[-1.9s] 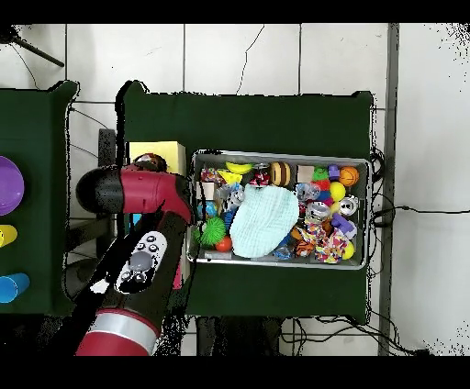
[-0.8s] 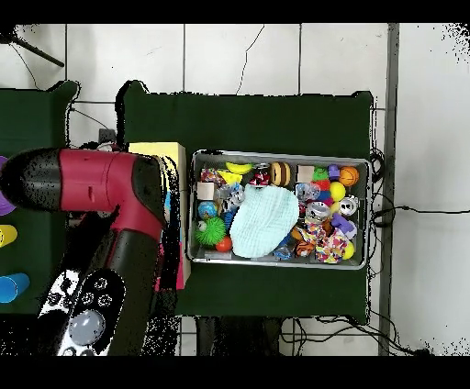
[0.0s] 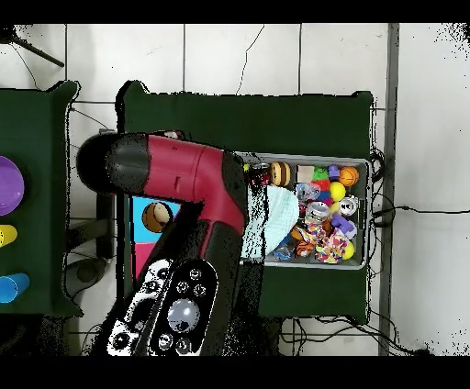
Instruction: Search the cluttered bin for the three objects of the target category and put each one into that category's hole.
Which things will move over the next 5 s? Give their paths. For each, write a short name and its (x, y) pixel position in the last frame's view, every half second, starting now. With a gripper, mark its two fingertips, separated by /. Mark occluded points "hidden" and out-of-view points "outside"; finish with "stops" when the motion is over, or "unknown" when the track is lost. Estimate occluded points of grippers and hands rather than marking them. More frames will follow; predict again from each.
gripper: (191, 155)/(191, 155) (196, 161)/(196, 161) (198, 163)/(198, 163) (211, 157)/(211, 157) (235, 138)/(235, 138) (233, 129)/(233, 129) (209, 130)/(209, 130) (195, 133)/(196, 134) (214, 128)/(221, 142) (230, 136)/(237, 150) (217, 148)/(224, 161)

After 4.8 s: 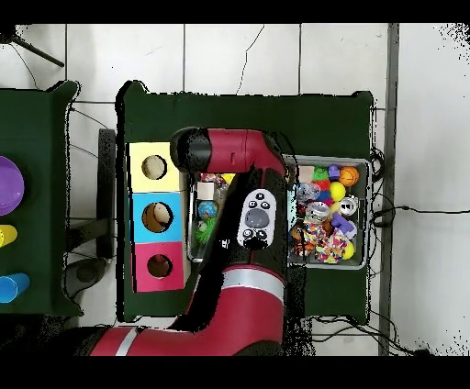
gripper: (224, 144)/(230, 157) (207, 150)/(214, 163) (205, 150)/(213, 162) (206, 149)/(215, 160) (205, 150)/(214, 162) (203, 152)/(212, 164) (203, 153)/(212, 164) (202, 159)/(210, 170) (202, 168)/(210, 179) (203, 168)/(213, 178) (214, 159)/(223, 168)

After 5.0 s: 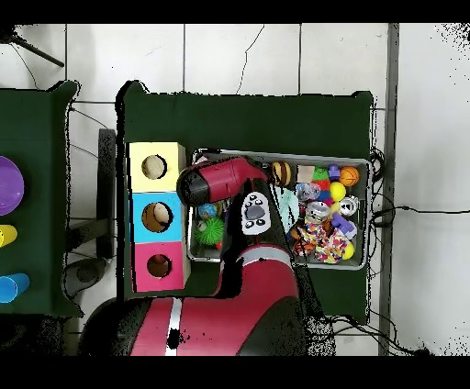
multicoloured patterned soft toy: hidden hidden hidden hidden hidden (196, 184) (178, 185) hidden hidden hidden hidden
gripper: (215, 158)/(224, 167) (222, 159)/(222, 159) (221, 160)/(221, 160) (216, 164)/(216, 164) (204, 161)/(204, 161) (194, 164)/(194, 164) (179, 177)/(179, 177) (164, 171)/(164, 171) (161, 168)/(161, 168) (158, 164)/(158, 164) (154, 172)/(154, 172)

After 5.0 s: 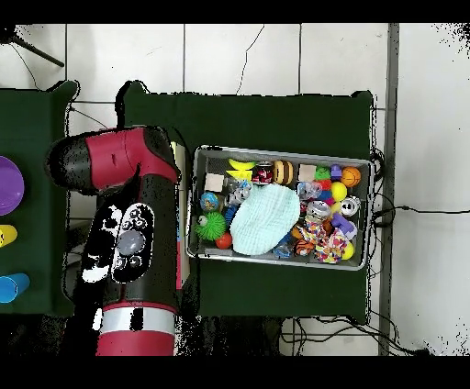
gripper: (154, 171)/(154, 171) (160, 165)/(160, 165) (170, 158)/(170, 158) (169, 160)/(169, 160) (168, 161)/(169, 162) (167, 161)/(168, 163) (167, 162)/(167, 162) (167, 162)/(167, 162) (167, 162)/(167, 162) (165, 159)/(165, 159) (158, 154)/(158, 154)

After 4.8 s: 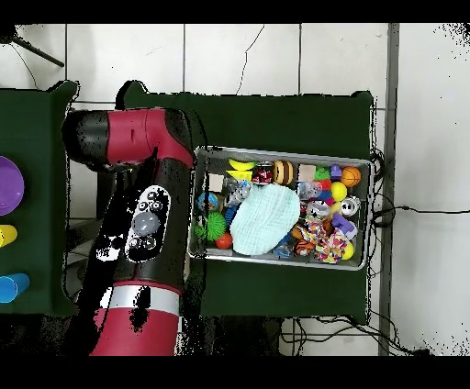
gripper: (162, 159)/(162, 159) (155, 140)/(155, 140) (154, 131)/(154, 131) (150, 126)/(150, 126) (146, 129)/(146, 129) (150, 136)/(150, 136) (155, 150)/(155, 150) (160, 143)/(160, 143) (166, 145)/(166, 145) stops

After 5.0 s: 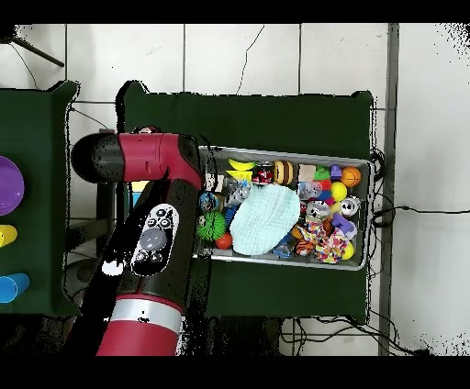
multicoloured patterned soft toy: (147, 137) (142, 137) (142, 147) (143, 155) (143, 158) (143, 159) hidden hidden hidden hidden hidden
gripper: (169, 144)/(169, 144) (165, 149)/(165, 149) (165, 161)/(165, 161) (164, 171)/(164, 171) (161, 179)/(161, 179) (158, 179)/(158, 179) (158, 178)/(158, 178) (158, 177)/(158, 177) (158, 176)/(158, 176) (157, 164)/(157, 164) (159, 164)/(159, 164)

